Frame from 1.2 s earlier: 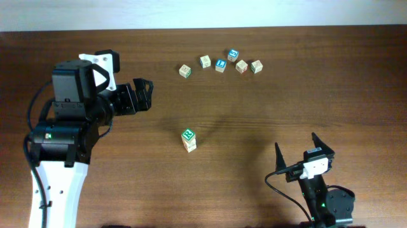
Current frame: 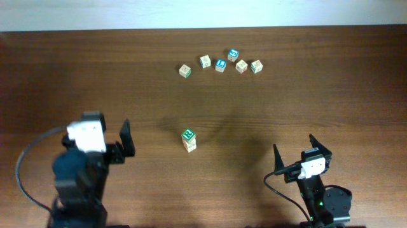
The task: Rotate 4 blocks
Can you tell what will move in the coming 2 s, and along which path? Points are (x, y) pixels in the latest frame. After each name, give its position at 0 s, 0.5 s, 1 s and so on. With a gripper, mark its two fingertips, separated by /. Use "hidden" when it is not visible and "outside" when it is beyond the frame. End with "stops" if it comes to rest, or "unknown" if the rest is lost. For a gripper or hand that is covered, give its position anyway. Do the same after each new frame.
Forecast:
robot's left gripper: (87, 117)/(126, 115) (95, 144)/(131, 143) stops

